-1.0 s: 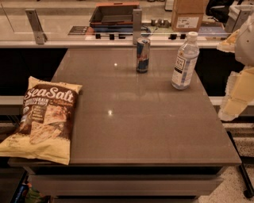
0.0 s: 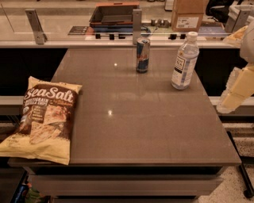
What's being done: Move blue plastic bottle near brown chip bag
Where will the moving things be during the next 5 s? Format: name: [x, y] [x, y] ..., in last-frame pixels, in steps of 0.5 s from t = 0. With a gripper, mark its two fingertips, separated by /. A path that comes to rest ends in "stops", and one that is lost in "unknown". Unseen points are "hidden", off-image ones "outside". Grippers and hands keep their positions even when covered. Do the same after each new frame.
clear plastic bottle with white cap: [185, 63] [185, 63] [185, 63] [185, 63] [185, 63] [185, 63] [185, 63] [185, 62] [185, 62] [183, 62] [179, 62]
robot gripper with yellow fingers: [220, 109]/[224, 41] [218, 104]/[234, 40] [216, 94]/[239, 39] [209, 86]/[236, 40] [199, 80]/[224, 39] [189, 74]/[212, 39] [180, 71]/[202, 40] [175, 65]/[191, 45] [175, 61]/[183, 49] [174, 61]/[181, 49] [170, 61]/[178, 49]

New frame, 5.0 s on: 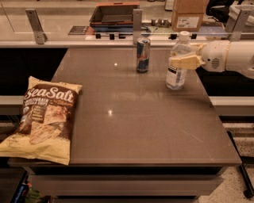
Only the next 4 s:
clear plastic bottle with white cap: [179, 62] [172, 66] [162, 72] [147, 80] [129, 90] [113, 98] [107, 101] stops
robot gripper with yellow fingers: [170, 61]/[178, 49] [163, 65]/[171, 51] [152, 73]/[160, 58] [135, 81]/[144, 66] [116, 92]/[125, 74] [99, 100]/[108, 82] [93, 103]/[102, 85] stops

